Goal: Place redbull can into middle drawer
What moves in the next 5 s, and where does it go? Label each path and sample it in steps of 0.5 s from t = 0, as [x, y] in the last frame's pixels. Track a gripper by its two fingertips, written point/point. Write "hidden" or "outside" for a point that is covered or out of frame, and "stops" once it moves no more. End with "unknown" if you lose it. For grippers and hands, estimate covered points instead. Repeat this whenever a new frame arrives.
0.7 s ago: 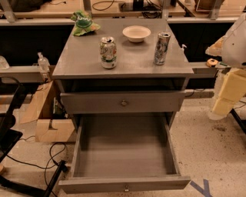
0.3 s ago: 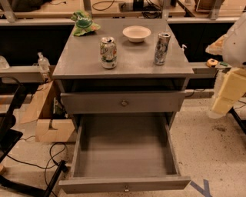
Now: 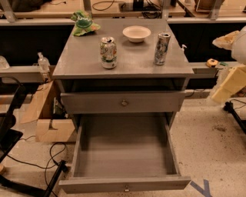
slim silver-blue Red Bull can: [162, 48] [162, 48] [162, 48] [162, 48] [162, 48] [162, 48] [162, 48] [162, 48] [161, 48] [160, 46] [161, 42]
robot gripper with yellow fingers: [211, 102]/[213, 42] [198, 68]/[215, 20] [188, 54]/[212, 13] [179, 49]/[205, 13] [170, 43]/[199, 14] [155, 48]/[182, 21] [147, 50]/[172, 27] [148, 48]/[167, 30] [149, 45]/[162, 33] [149, 42]/[157, 34] [148, 40]/[157, 31]

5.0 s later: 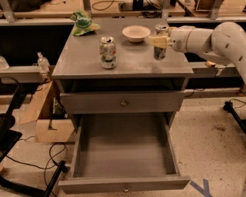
slim silver-blue Red Bull can: [161, 42] [162, 57] [163, 90] [159, 94] [147, 106] [134, 122] [131, 131] [127, 137] [118, 143] [108, 150] [107, 151]
robot gripper with yellow fingers: [148, 40]/[157, 31] [149, 56]/[157, 44] [149, 89]/[155, 77] [146, 93]/[151, 82] [136, 107]/[140, 96] [125, 123]/[128, 113] [123, 133]/[125, 123] [119, 139]/[121, 130] [109, 144]/[111, 135] [100, 152]/[101, 143] [99, 152]/[101, 143]

